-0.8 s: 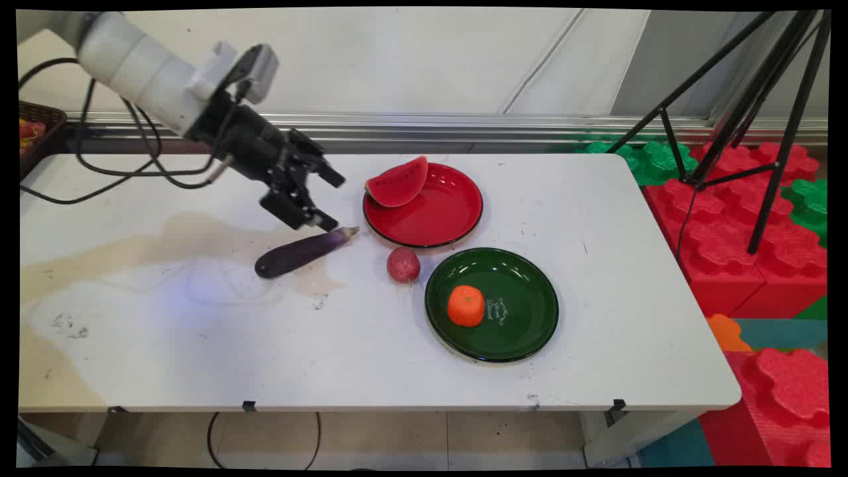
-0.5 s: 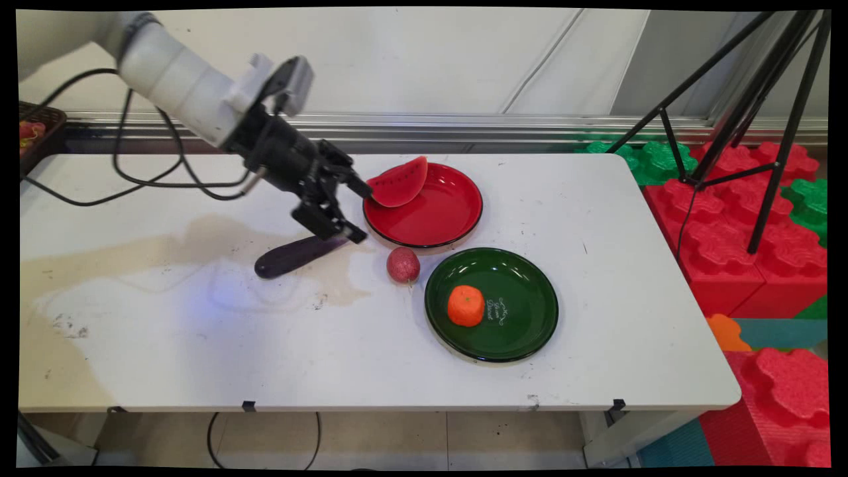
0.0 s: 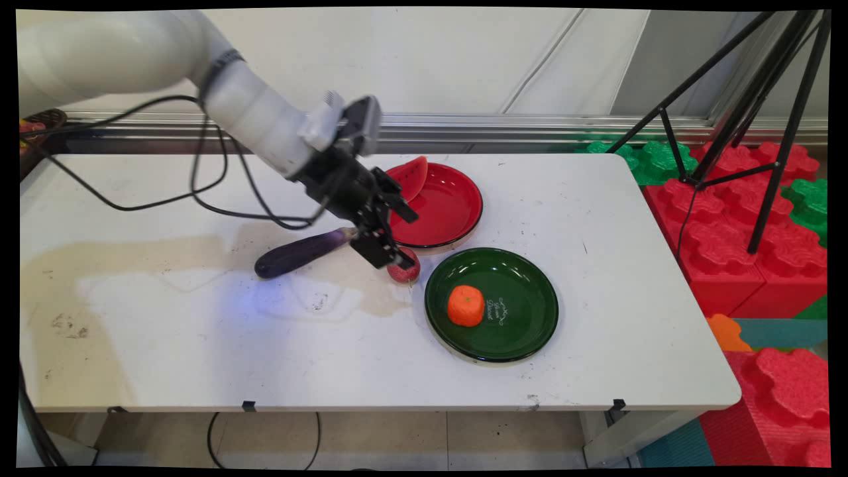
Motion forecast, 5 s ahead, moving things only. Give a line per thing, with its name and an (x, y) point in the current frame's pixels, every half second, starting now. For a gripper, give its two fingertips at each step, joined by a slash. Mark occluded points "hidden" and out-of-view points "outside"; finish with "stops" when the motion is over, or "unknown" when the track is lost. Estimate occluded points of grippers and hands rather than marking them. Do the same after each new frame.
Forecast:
orange tangerine: (465, 306) (465, 306) (465, 306) (465, 306) (468, 304) (472, 295) (466, 277) (437, 256) (387, 251) (337, 261) (319, 270)
black two-finger gripper: (411, 265)/(415, 219) (432, 288)/(435, 242) (453, 311)/(454, 265) (460, 318)/(462, 274) (467, 316)/(468, 283) (472, 307)/(471, 279) (466, 290)/(465, 261) (437, 270)/(437, 241) (387, 266)/(389, 236) (335, 275)/(339, 245) (318, 284)/(322, 256)

